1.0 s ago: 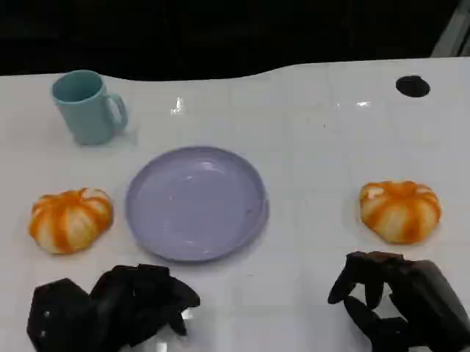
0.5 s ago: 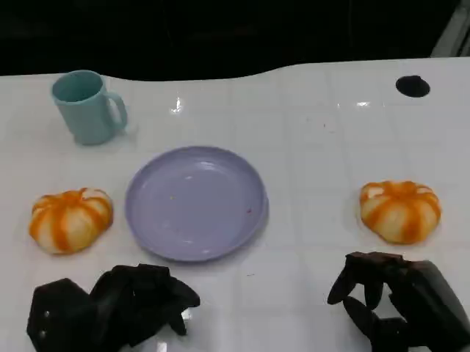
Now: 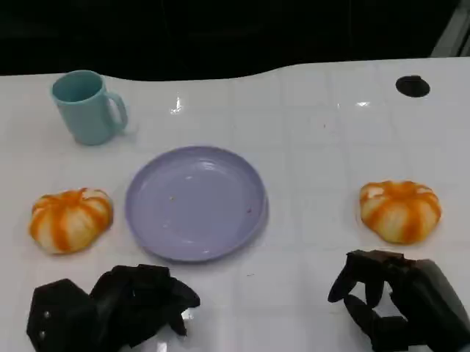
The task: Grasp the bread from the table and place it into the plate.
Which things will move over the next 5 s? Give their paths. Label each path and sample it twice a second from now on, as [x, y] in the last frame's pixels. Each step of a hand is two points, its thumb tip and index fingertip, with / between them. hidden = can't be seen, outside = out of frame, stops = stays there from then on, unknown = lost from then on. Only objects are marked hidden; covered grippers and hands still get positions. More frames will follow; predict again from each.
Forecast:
orange-striped bread roll: [399, 211] [399, 211] [399, 211] [399, 211] [399, 211] [400, 210] [401, 203] [394, 194] [322, 191] [260, 186] [239, 184]
right robot hand: [346, 297]/[330, 300] [343, 281]/[326, 260] [358, 265]/[343, 207] [376, 255]/[366, 173] [379, 248]/[365, 171] [384, 244]/[367, 182] [381, 229]/[366, 192] [375, 224]/[363, 192] [309, 224]/[296, 194] [251, 217]/[234, 190] [229, 216]/[209, 181]

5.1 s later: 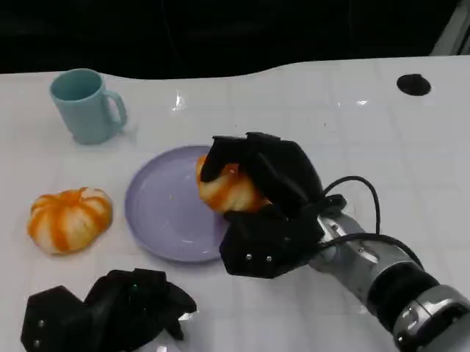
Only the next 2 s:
orange-striped bread roll: [235, 183] [206, 210] stops
right robot hand: [225, 216]/[203, 180] [200, 210]/[177, 143] [230, 235]/[205, 158] [272, 259]/[247, 193] [332, 280]/[311, 259]

